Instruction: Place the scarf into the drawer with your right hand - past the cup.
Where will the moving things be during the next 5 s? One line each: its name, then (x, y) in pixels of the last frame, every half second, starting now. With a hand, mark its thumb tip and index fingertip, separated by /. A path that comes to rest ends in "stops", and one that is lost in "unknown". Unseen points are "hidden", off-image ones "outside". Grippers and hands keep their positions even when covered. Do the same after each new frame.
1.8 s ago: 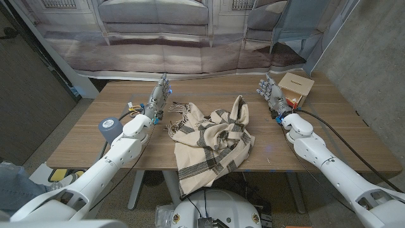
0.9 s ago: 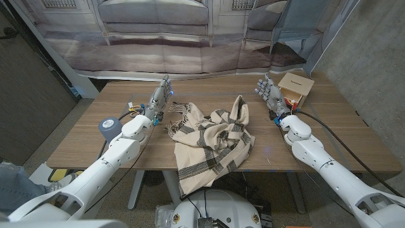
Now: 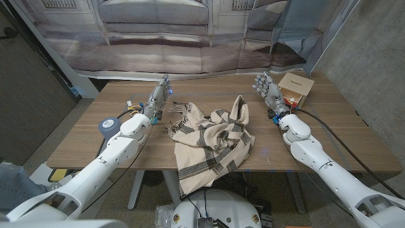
right robot hand: (268, 77)/(264, 72) (268, 76)/(265, 70) (269, 75)/(265, 68) (268, 74)/(265, 67) (268, 73)/(264, 66) (267, 72)/(263, 65) (265, 71)/(261, 63) (263, 71)/(258, 63) (260, 71)/(255, 63) (257, 72)/(250, 63) (255, 73)/(246, 63)

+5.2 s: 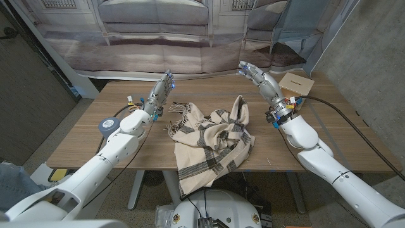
right robot hand: (254, 73)/(244, 63) (250, 74)/(240, 63) (246, 74)/(238, 64) (242, 75)/(235, 66) (239, 77)/(233, 68) (235, 81)/(231, 69) (234, 86)/(231, 71) (232, 90)/(230, 72) (230, 94)/(229, 74) (228, 98)/(227, 75) (224, 103)/(224, 78)

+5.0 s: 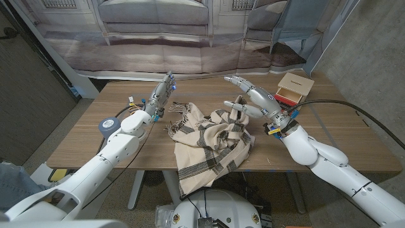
right robot hand: (224, 103)/(224, 78) (221, 108)/(221, 80) (219, 112)/(219, 83) (218, 116)/(217, 86) (217, 120)/(215, 89) (216, 123)/(214, 92) (216, 126)/(213, 96) (215, 129)/(213, 99) (216, 133)/(213, 103) (217, 135)/(214, 106) (217, 137)/(215, 109)

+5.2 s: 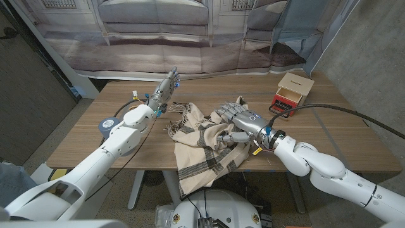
right robot hand: (217, 139)/(216, 111) (216, 140)/(215, 112) (216, 142)/(213, 115) (219, 145)/(214, 118) (222, 147)/(215, 122) (224, 148)/(217, 124) (227, 147)/(221, 125) (228, 145)/(222, 126) (228, 142)/(222, 127) (228, 139)/(222, 127) (228, 136)/(223, 125)

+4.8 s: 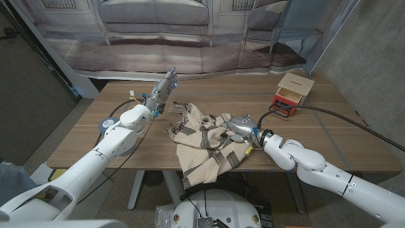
beige plaid scarf: (211, 142) (212, 142) (212, 140) (214, 138) (216, 134) (218, 131) (219, 128) (222, 124) (224, 118) (225, 114) (226, 111)
right robot hand: (227, 137)/(222, 125) (229, 134)/(224, 123) (230, 130)/(225, 118) (232, 125)/(227, 113) (233, 121)/(228, 107) (234, 117)/(228, 103) (234, 112)/(228, 98) (236, 107)/(231, 93) (239, 101)/(232, 86) (240, 97)/(233, 82) (240, 93)/(234, 77)

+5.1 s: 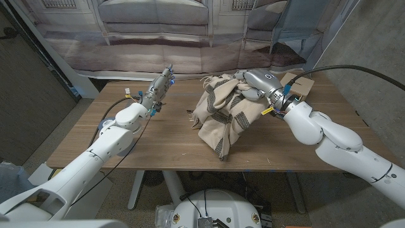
beige plaid scarf: (227, 110) (226, 107) (227, 102) (227, 97) (228, 92) (232, 87) (237, 82) (241, 77) (249, 71) (257, 66) (262, 62)
right robot hand: (240, 92)/(234, 77) (239, 89)/(232, 73) (239, 84)/(233, 68) (240, 78)/(235, 63) (242, 73)/(236, 57) (246, 68)/(242, 53) (252, 63)/(248, 49) (258, 59)/(254, 44) (266, 53)/(262, 38) (273, 48)/(271, 32) (280, 43)/(279, 29)

